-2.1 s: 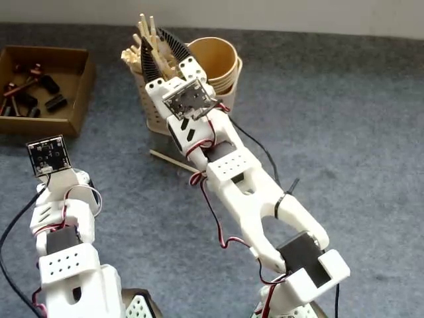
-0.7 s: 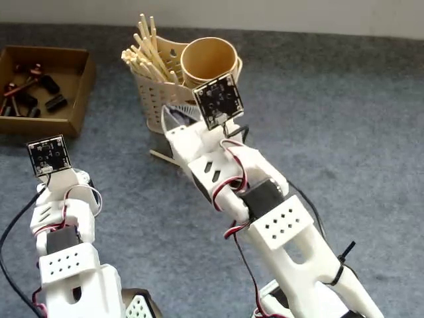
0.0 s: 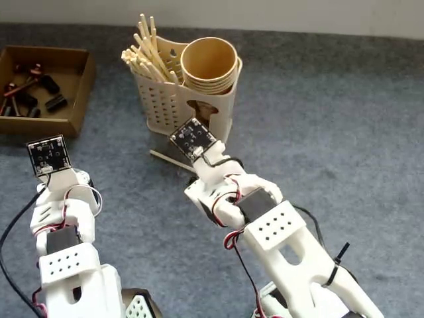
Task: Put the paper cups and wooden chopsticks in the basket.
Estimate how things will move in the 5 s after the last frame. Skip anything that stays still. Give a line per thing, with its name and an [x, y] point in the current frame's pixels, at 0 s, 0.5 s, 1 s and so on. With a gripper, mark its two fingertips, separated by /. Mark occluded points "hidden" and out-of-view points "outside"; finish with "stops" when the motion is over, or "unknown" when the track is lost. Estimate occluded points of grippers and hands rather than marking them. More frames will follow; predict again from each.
wooden chopstick: [203, 174] [203, 174] [203, 174] [203, 174] [203, 174] [203, 174] [206, 184] [211, 203] stops
right gripper: [187, 158]/[194, 152] [192, 178]/[203, 168] [193, 183]/[205, 171] [198, 183]/[208, 172] [197, 178]/[206, 168] [199, 177]/[206, 171] [203, 187]/[208, 182] [208, 204]/[213, 200] [195, 202]/[203, 194] [185, 200]/[194, 190] [189, 192]/[193, 189]

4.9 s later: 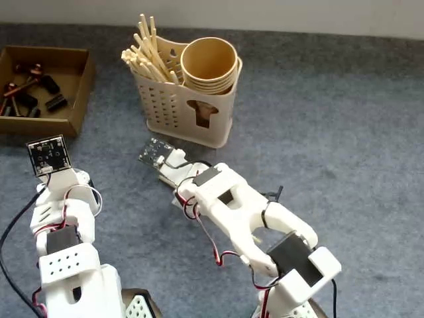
wooden chopstick: [210, 209] [211, 194] [205, 186] [201, 169] [193, 139] [182, 97] [168, 59] [159, 43] [167, 72] [173, 91] [176, 93]
right gripper: [187, 197]/[191, 194] [193, 178]/[197, 174] [193, 166]/[198, 164] [190, 153]/[197, 150] [187, 129]/[196, 125] [173, 86]/[182, 81] [156, 45]/[165, 40] [142, 17]/[152, 11] [142, 30]/[157, 20] [145, 49]/[160, 39] [155, 82]/[165, 77]

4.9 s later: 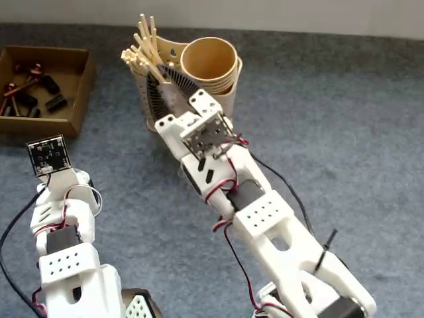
left gripper: [68, 176]/[73, 176] [67, 175]/[72, 174] [69, 169]/[74, 168] [81, 165]/[86, 164] [96, 165]/[102, 165] [105, 172]/[111, 172] [113, 180]/[118, 180] [118, 205]/[124, 205] [120, 217]/[126, 218] stops
right gripper: [150, 72]/[161, 65] [175, 119]/[181, 118] [204, 138]/[210, 137] [244, 136]/[248, 135] [265, 153]/[269, 153] [270, 182]/[274, 182] [275, 211]/[279, 211] [277, 223]/[282, 223] stops

